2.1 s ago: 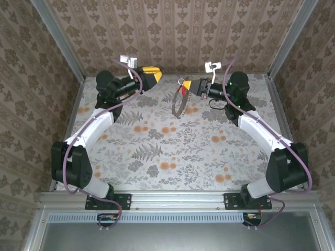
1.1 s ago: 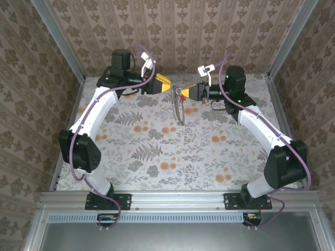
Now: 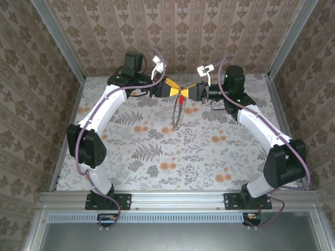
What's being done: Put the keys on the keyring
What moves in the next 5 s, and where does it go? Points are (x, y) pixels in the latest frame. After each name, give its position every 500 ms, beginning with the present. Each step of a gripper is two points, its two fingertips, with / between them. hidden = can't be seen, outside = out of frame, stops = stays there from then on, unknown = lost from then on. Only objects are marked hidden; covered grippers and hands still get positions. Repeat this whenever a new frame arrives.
large metal keyring with small rings: (179, 109) (176, 107) (179, 108) (187, 106) (185, 101) (184, 99) (184, 99) (183, 98) (182, 95) (181, 93) (180, 91)
key with red tag: (181, 99) (181, 99) (183, 98) (186, 94) (187, 90) (187, 89) (186, 90) (186, 90) (185, 88) (185, 86) (184, 82)
robot's left gripper: (179, 89)/(178, 92) (179, 91)/(179, 92) (181, 92)/(181, 92) (185, 87)/(185, 87) (185, 83)/(185, 83) (186, 82)/(186, 82) (187, 83)/(187, 83) (186, 83)/(186, 83) (186, 82)/(186, 82) (185, 76)/(185, 76) (182, 73)/(182, 73)
robot's right gripper: (181, 92)/(181, 92) (181, 93)/(182, 93) (182, 93)/(183, 92) (195, 93)/(198, 91) (190, 99)/(195, 96) (185, 94)/(191, 91) (187, 91)/(188, 90) (182, 94)/(183, 94) (179, 95)/(182, 93) (194, 89)/(198, 88) (192, 70)/(193, 71)

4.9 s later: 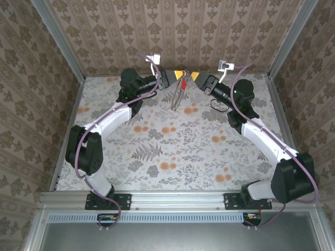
large metal keyring with small rings: (180, 91) (180, 89) (180, 89) (180, 89) (180, 90) (180, 90) (180, 91) (180, 93) (182, 95) (182, 98) (181, 101)
key with red tag: (184, 83) (183, 81) (183, 81) (183, 81) (183, 81) (184, 81) (184, 81) (183, 84) (183, 86) (184, 89) (185, 92)
robot's left gripper: (182, 73)/(182, 73) (181, 71)/(181, 71) (181, 71)/(181, 71) (181, 71)/(181, 71) (181, 71)/(181, 71) (181, 71)/(181, 71) (181, 72)/(181, 72) (181, 72)/(181, 72) (167, 70)/(170, 72) (172, 77)/(173, 79) (179, 82)/(179, 83)
robot's right gripper: (193, 73)/(195, 74) (187, 67)/(188, 68) (185, 68)/(186, 69) (185, 69)/(186, 70) (185, 70)/(186, 71) (184, 71)/(184, 72) (184, 70)/(184, 71) (184, 71)/(184, 71) (185, 75)/(185, 75) (183, 81)/(183, 81) (183, 82)/(183, 82)

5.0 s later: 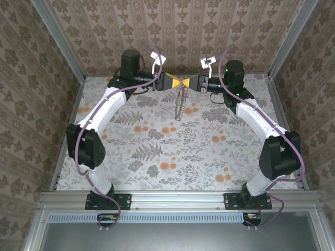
key with red tag: (185, 92) (185, 92) (184, 93) (184, 93) (184, 92) (184, 92) (185, 92) (184, 89) (184, 85) (186, 87) (186, 88)
robot's left gripper: (179, 82)/(179, 83) (180, 82)/(181, 84) (181, 83)/(182, 85) (182, 83)/(182, 84) (182, 82)/(182, 83) (181, 84)/(182, 85) (181, 84)/(181, 84) (182, 81)/(182, 81) (181, 78)/(181, 78) (185, 79)/(185, 79) (185, 79)/(185, 79)
robot's right gripper: (183, 82)/(183, 82) (184, 81)/(184, 81) (184, 82)/(184, 81) (184, 82)/(184, 82) (183, 82)/(183, 82) (183, 82)/(183, 82) (183, 82)/(183, 82) (192, 83)/(194, 83) (191, 92)/(195, 92) (185, 90)/(190, 88) (187, 89)/(187, 89)

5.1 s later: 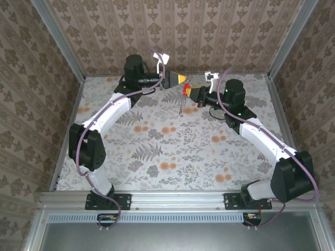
robot's left gripper: (185, 79)/(185, 79) (185, 80)/(185, 80) (185, 80)/(185, 80) (184, 75)/(184, 75) (184, 76)/(184, 76) (184, 76)/(184, 76) (184, 76)/(184, 76) (184, 75)/(184, 75) (184, 75)/(184, 75) (172, 72)/(173, 74) (173, 77)/(174, 79)
robot's right gripper: (187, 90)/(187, 90) (181, 92)/(181, 92) (179, 95)/(182, 94) (195, 94)/(199, 93) (192, 76)/(194, 77) (189, 73)/(191, 74) (188, 73)/(189, 74) (186, 75)/(187, 76) (187, 75)/(187, 75) (188, 75)/(188, 75) (184, 84)/(184, 84)

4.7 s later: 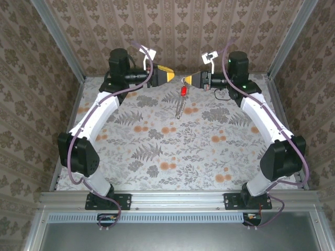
large metal keyring with small rings: (182, 98) (185, 102) (184, 104) (183, 105) (184, 105) (184, 104) (184, 100) (184, 96) (188, 95) (191, 95) (186, 92)
key with red tag: (184, 89) (183, 95) (183, 95) (183, 96) (183, 96) (184, 94) (185, 92) (186, 89) (187, 87) (189, 86) (189, 83)
robot's left gripper: (173, 73)/(174, 75) (175, 81)/(175, 83) (180, 84)/(180, 86) (182, 85)/(182, 86) (184, 87)/(184, 87) (184, 87)/(184, 87) (185, 87)/(185, 87) (184, 80)/(184, 80) (185, 77)/(185, 77) (188, 75)/(188, 75) (188, 74)/(188, 74)
robot's right gripper: (186, 79)/(186, 79) (184, 86)/(184, 86) (184, 86)/(184, 86) (184, 86)/(184, 86) (184, 87)/(184, 87) (185, 87)/(185, 87) (189, 83)/(190, 82) (194, 96)/(198, 95) (193, 91)/(196, 89) (191, 87)/(195, 85) (189, 87)/(192, 85)

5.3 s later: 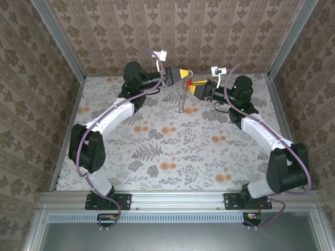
large metal keyring with small rings: (185, 92) (185, 93) (187, 93) (189, 93) (188, 95) (187, 95) (187, 94) (186, 98) (188, 100) (189, 103) (191, 105)
key with red tag: (189, 83) (187, 84) (188, 85) (188, 87) (190, 86) (191, 86) (192, 85) (193, 87) (194, 88) (195, 90) (196, 90)
robot's left gripper: (188, 73)/(188, 73) (188, 73)/(188, 73) (188, 73)/(188, 73) (188, 74)/(188, 74) (187, 75)/(187, 75) (187, 75)/(187, 75) (187, 77)/(187, 77) (188, 80)/(188, 80) (188, 82)/(188, 82) (190, 86)/(190, 86) (190, 87)/(190, 87)
robot's right gripper: (189, 87)/(192, 84) (187, 84)/(189, 82) (188, 84)/(188, 84) (188, 86)/(188, 86) (191, 87)/(192, 86) (193, 84)/(193, 84) (194, 83)/(194, 82) (194, 85)/(194, 85) (193, 83)/(193, 83) (196, 85)/(196, 85) (198, 88)/(198, 87)

